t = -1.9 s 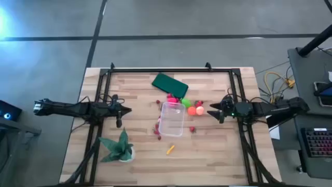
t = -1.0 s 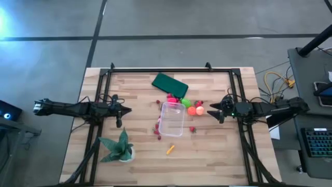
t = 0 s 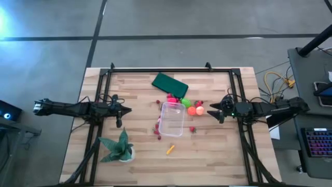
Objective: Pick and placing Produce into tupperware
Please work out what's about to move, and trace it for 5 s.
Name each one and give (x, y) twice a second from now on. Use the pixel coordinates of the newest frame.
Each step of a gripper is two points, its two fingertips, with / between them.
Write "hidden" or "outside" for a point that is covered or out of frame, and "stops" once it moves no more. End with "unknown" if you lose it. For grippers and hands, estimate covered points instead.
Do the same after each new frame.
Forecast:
robot's left gripper: (132, 110)/(132, 111) (132, 110)/(132, 111) (132, 110)/(132, 111) (132, 110)/(132, 111) (132, 110)/(132, 111) (132, 110)/(132, 111) (132, 110)/(132, 111) (130, 105)/(130, 105) (127, 97)/(127, 97) (126, 97)/(127, 97) (125, 86)/(125, 86)
robot's right gripper: (207, 111)/(209, 106) (207, 111)/(209, 106) (207, 111)/(209, 106) (207, 111)/(209, 106) (207, 111)/(209, 106) (207, 111)/(209, 106) (207, 111)/(209, 106) (208, 105)/(211, 100) (212, 93)/(215, 90) (218, 87)/(220, 82) (214, 89)/(215, 85)

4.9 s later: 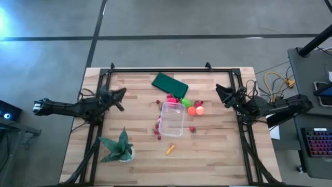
robot's left gripper: (127, 90)/(128, 90) (116, 79)/(116, 79) (121, 81)/(121, 81) (121, 81)/(120, 81) (120, 80)/(120, 80) (116, 77)/(116, 77) (120, 78)/(120, 78) (135, 83)/(137, 87) (146, 91)/(149, 99) (155, 109)/(157, 116) (160, 124)/(162, 130)
robot's right gripper: (215, 88)/(216, 85) (213, 89)/(212, 87) (216, 86)/(214, 86) (220, 79)/(218, 79) (214, 76)/(216, 77) (213, 74)/(215, 75) (205, 81)/(210, 79) (203, 82)/(210, 80) (205, 87)/(213, 84) (207, 92)/(214, 89) (209, 97)/(216, 92)

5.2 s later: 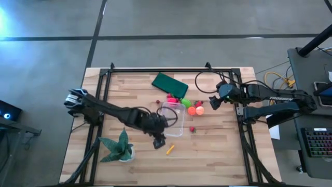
robot's left gripper: (164, 132)/(166, 139) (162, 148)/(162, 156) (159, 149)/(162, 156) (156, 136)/(158, 143) (156, 127)/(156, 135) (153, 126)/(153, 133) (152, 124)/(152, 131) (151, 122)/(152, 129) stops
robot's right gripper: (210, 98)/(216, 92) (209, 103)/(215, 99) (215, 109)/(222, 104) (216, 105)/(223, 100) (217, 106)/(223, 100) (215, 104)/(221, 98) (213, 109)/(219, 102) (205, 115)/(209, 108) (199, 115)/(203, 108) (196, 116)/(200, 109) (196, 115)/(199, 109)

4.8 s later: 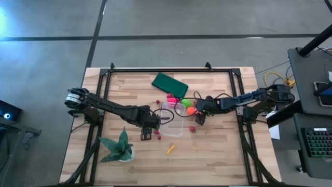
peach: (200, 111) (195, 105) (186, 105) (175, 112) (174, 122) (175, 131) stops
robot's left gripper: (150, 121)/(151, 128) (150, 121)/(150, 128) (146, 107)/(149, 113) (139, 107)/(144, 112) (139, 106)/(143, 112) (147, 106)/(149, 112) (155, 100)/(155, 106) (158, 99)/(158, 105) (159, 101)/(158, 104) (157, 102)/(157, 105) (158, 98)/(157, 101)
robot's right gripper: (196, 114)/(199, 109) (194, 111)/(197, 105) (180, 113)/(182, 107) (172, 117)/(174, 111) (174, 111)/(177, 103) (187, 97)/(191, 87) (199, 95)/(205, 87) (200, 98)/(206, 90) (198, 99)/(204, 92) stops

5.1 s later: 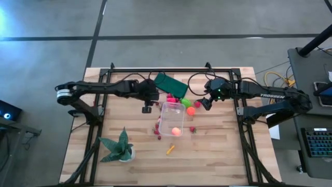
dark red cherry: (157, 103) hidden hidden (157, 103) (157, 103) hidden hidden hidden hidden hidden (171, 118)
robot's left gripper: (157, 98)/(157, 101) (158, 101)/(157, 104) (159, 100)/(159, 103) (158, 99)/(158, 105) (159, 100)/(159, 105) (159, 101)/(159, 107) (158, 101)/(158, 107) (158, 103)/(158, 106) (159, 98)/(159, 100) (166, 109)/(166, 111) (168, 112)/(171, 118)

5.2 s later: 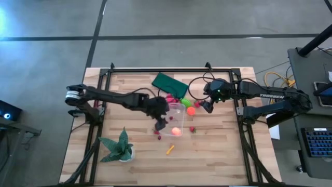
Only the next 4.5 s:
dark red cherry: (171, 118) (172, 117) (172, 117) (172, 117) (172, 117) (172, 117) (172, 117) (172, 117) (172, 117) (168, 111)
large red strawberry: (197, 104) (197, 104) (197, 104) (197, 104) (197, 104) (198, 104) (194, 103) (188, 101) (175, 109) (172, 124)
robot's left gripper: (166, 115)/(168, 122) (156, 115)/(157, 123) (156, 114)/(157, 122) (156, 112)/(157, 120) (156, 111)/(157, 119) (156, 111)/(157, 119) (156, 111)/(157, 119) (153, 112)/(155, 120) (149, 107)/(152, 114) (150, 117)/(152, 124)
robot's right gripper: (199, 104)/(203, 95) (205, 106)/(210, 97) (200, 105)/(205, 96) (199, 108)/(202, 98) (196, 110)/(199, 101) (195, 107)/(198, 102) (194, 103)/(196, 99) (184, 105)/(185, 101) (174, 114)/(175, 109) (172, 109)/(174, 101)

